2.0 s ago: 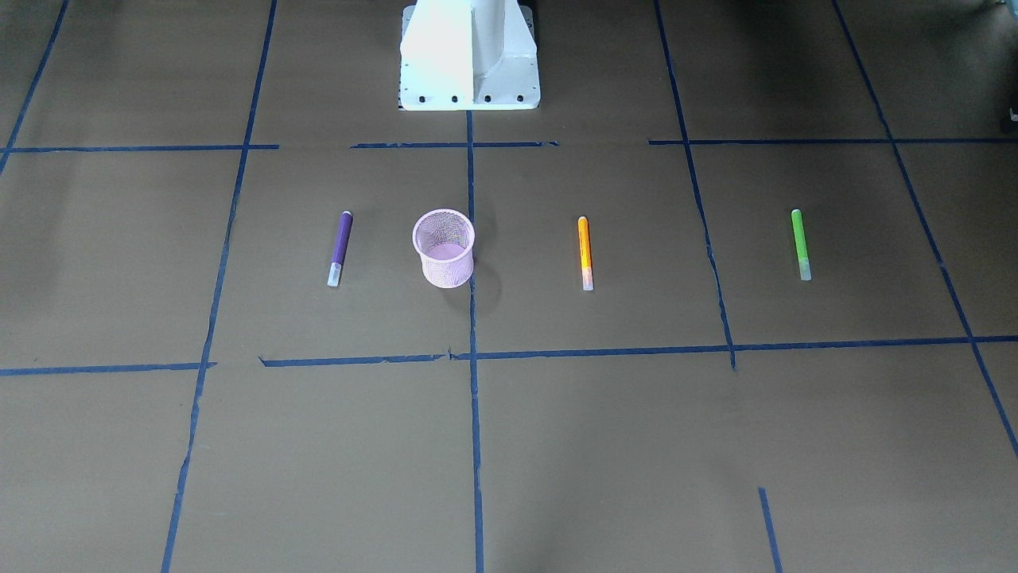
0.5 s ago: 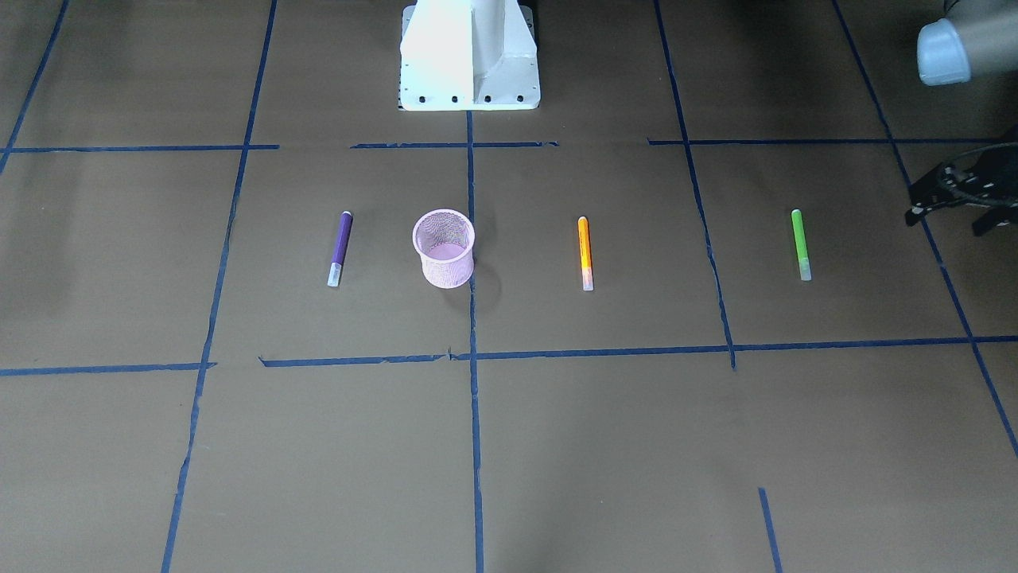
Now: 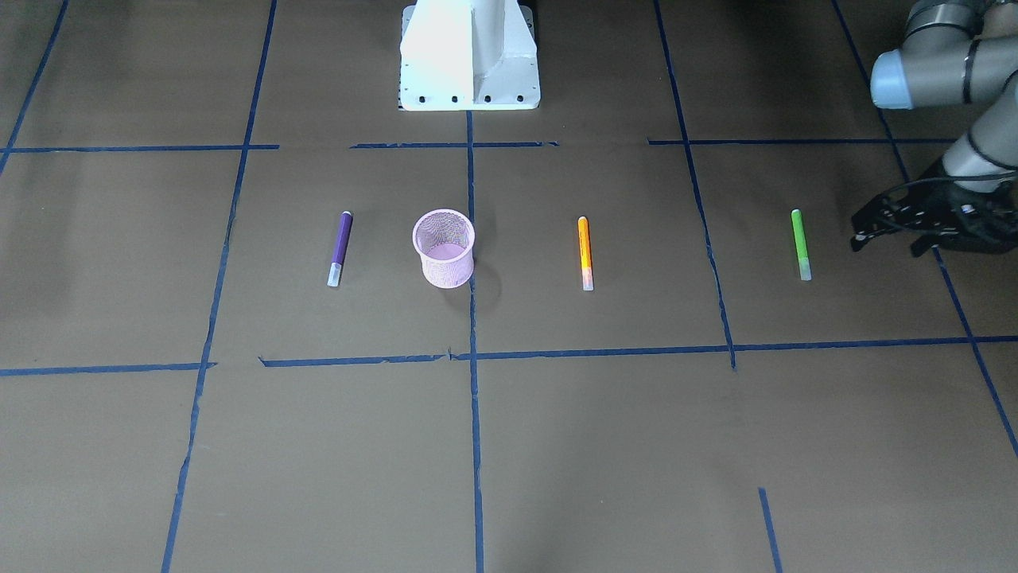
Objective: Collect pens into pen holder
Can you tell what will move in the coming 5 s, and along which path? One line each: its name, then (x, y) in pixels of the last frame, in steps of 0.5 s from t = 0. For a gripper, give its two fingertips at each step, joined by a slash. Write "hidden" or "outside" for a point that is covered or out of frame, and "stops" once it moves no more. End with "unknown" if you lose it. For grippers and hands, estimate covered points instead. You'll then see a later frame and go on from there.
green pen: (800, 244) (800, 244) (800, 244) (800, 244) (800, 244) (799, 248) (795, 264) (669, 231) (538, 197) (474, 203) (450, 232)
robot's left gripper: (880, 260)/(826, 256) (840, 259)/(791, 254) (828, 258)/(786, 254) (822, 259)/(787, 255) (806, 259)/(797, 258) (803, 264)/(794, 264) (801, 279)/(791, 281) (681, 259)/(669, 257) (520, 205)/(509, 201) (451, 228)/(439, 224) (438, 255)/(426, 252)

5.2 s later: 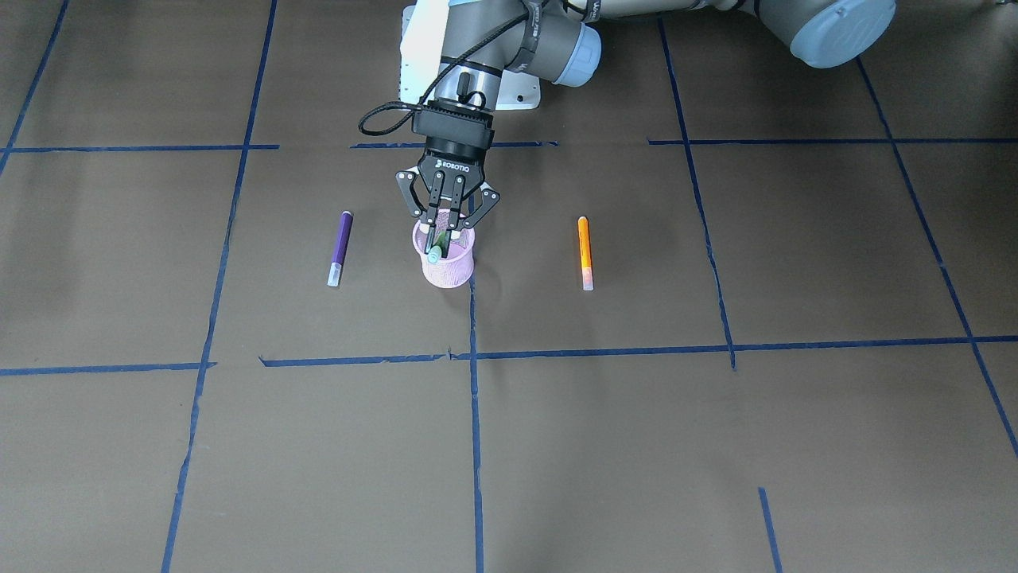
robot's left gripper: (442, 259)/(430, 256) (446, 260)/(432, 257) (463, 248)/(404, 234) (494, 234)/(434, 220) (583, 232)/(524, 219) (600, 230)/(541, 216) stops

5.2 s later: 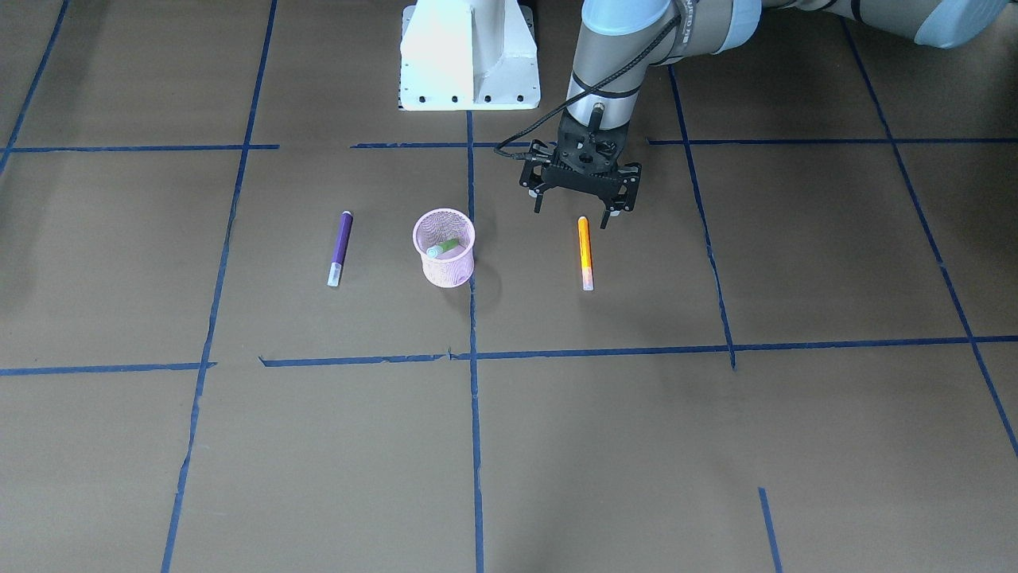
yellow pen: hidden hidden (54, 259) (151, 252) (300, 240) (407, 234) (422, 239) (438, 245) (449, 248) stops
robot's left gripper: (600, 226)/(541, 211) (614, 229)/(556, 216) (640, 230)/(582, 213) (643, 229)/(585, 212) (641, 226)/(582, 215) (640, 226)/(580, 214) (640, 225)/(580, 214) (640, 226)/(580, 215) (632, 230)/(574, 222) (607, 254)/(552, 251) (599, 261)/(559, 259)
robot's right gripper: outside outside (40, 270)/(26, 274) (230, 267)/(218, 269) (369, 242)/(357, 243) (415, 238)/(404, 239) (434, 246)/(421, 246) (459, 236)/(409, 239) (434, 231)/(371, 230) (363, 239)/(296, 240) (329, 240)/(262, 245)

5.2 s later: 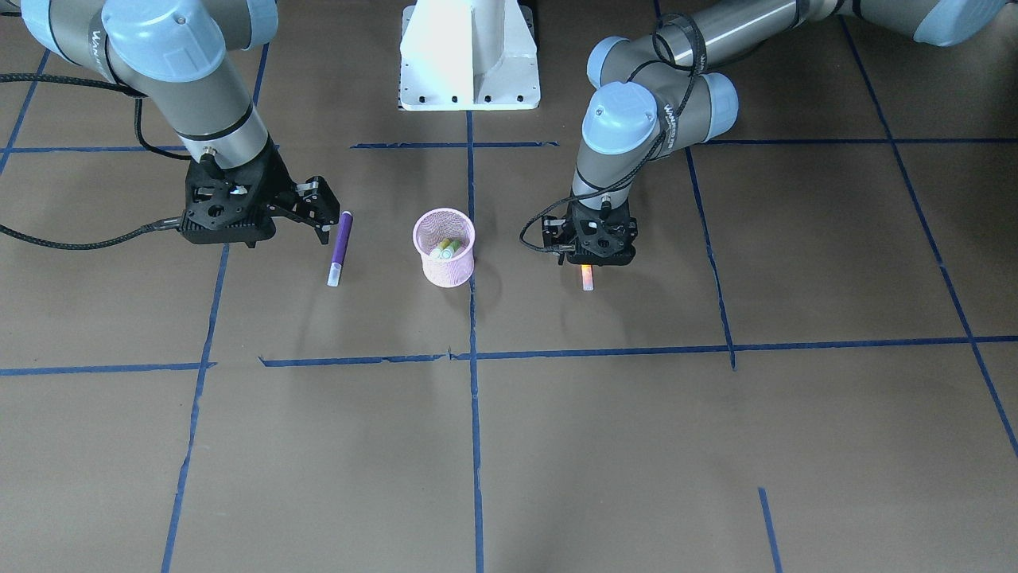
orange pen: (585, 253) (582, 253) (570, 250) (537, 242) (502, 236) (464, 237) (451, 238) (451, 242) (450, 251) stops
robot's left gripper: (599, 262)/(561, 261) (597, 264)/(566, 263) (582, 264)/(573, 263) (557, 264)/(546, 263) (478, 231)/(466, 228) (453, 246)/(441, 244) (449, 251)/(437, 249) (461, 248)/(434, 243) (463, 216)/(401, 195) (517, 229)/(457, 217) (589, 233)/(530, 223)
robot's right gripper: (326, 241)/(259, 245) (323, 241)/(256, 245) (323, 241)/(256, 245) (319, 242)/(252, 246) (316, 244)/(249, 248) (315, 244)/(248, 248) (314, 245)/(247, 248) (314, 244)/(247, 248) (313, 246)/(246, 248) (322, 246)/(256, 246) (340, 244)/(282, 240)

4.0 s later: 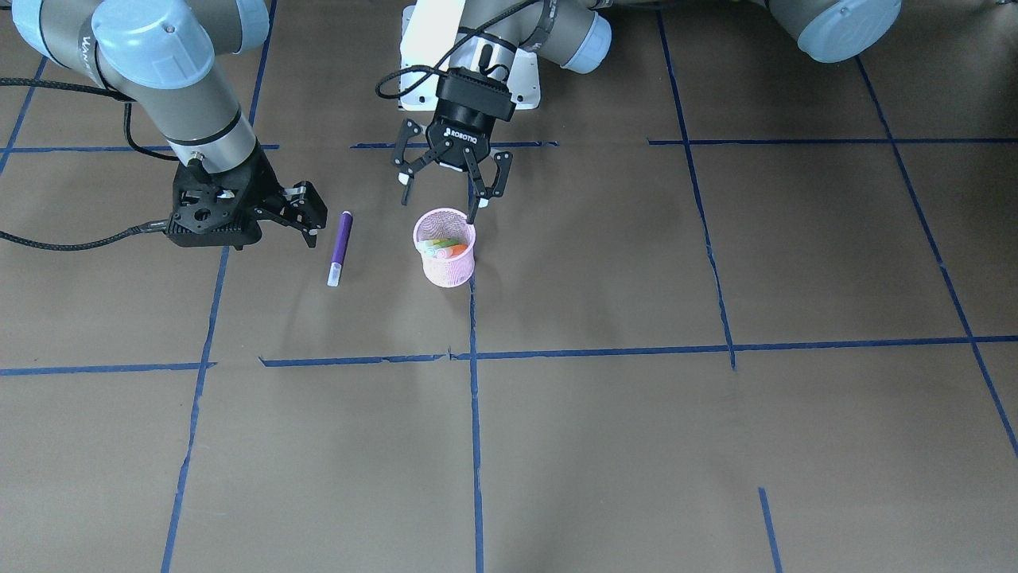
purple pen: (339, 248) (339, 248) (339, 248) (339, 248) (339, 248) (339, 248) (341, 247) (344, 246) (339, 250) (352, 245) (379, 233)
robot's left gripper: (464, 216)/(402, 195) (521, 229)/(461, 218) (591, 233)/(531, 223) (597, 227)/(537, 214) (594, 222)/(534, 208) (593, 221)/(533, 207) (594, 221)/(533, 207) (593, 221)/(533, 207) (596, 227)/(537, 215) (611, 241)/(553, 231) (612, 244)/(554, 235)
robot's right gripper: (313, 246)/(246, 249) (323, 246)/(257, 246) (341, 244)/(283, 241) (353, 263)/(308, 261) (343, 278)/(311, 276) (350, 271)/(320, 269) (352, 263)/(330, 262) (352, 256)/(343, 255) (348, 259)/(337, 259) (345, 258)/(334, 258) (382, 243)/(370, 242)

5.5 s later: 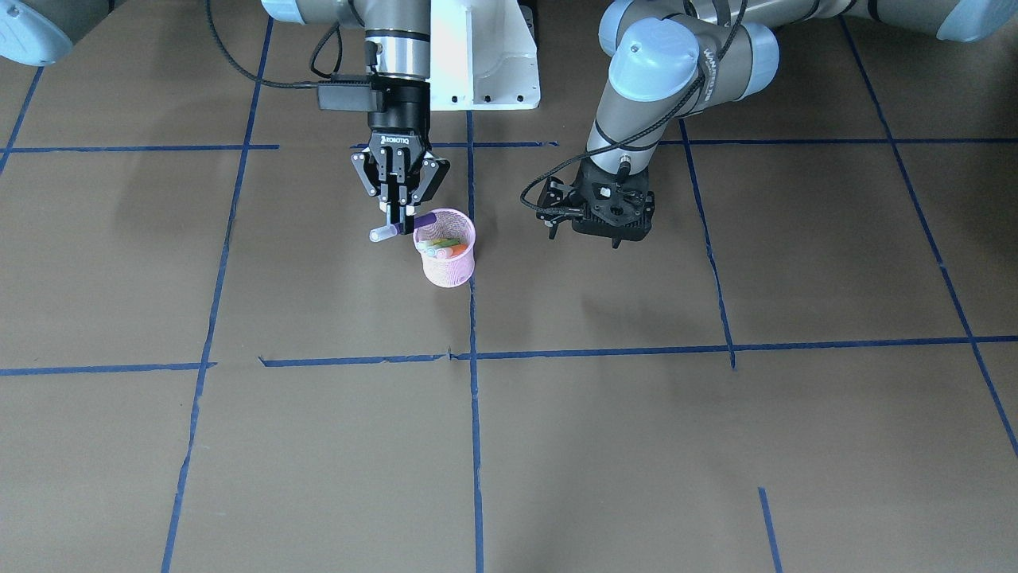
purple pen: (402, 226) (413, 223) (424, 233) stops
robot's left gripper: (612, 245)/(554, 236) (613, 245)/(555, 236) (612, 244)/(555, 236) (611, 245)/(554, 236) (611, 244)/(553, 234) (628, 250)/(570, 239) (726, 267)/(662, 249) (898, 278)/(830, 255) outside/(963, 230) outside/(1010, 184) outside/(1016, 161)
robot's right gripper: (411, 234)/(401, 233) (419, 232)/(409, 231) (424, 230)/(411, 229) (446, 219)/(400, 216) (436, 210)/(378, 202) (378, 212)/(315, 200) (250, 229)/(177, 232) (23, 221)/outside outside outside outside

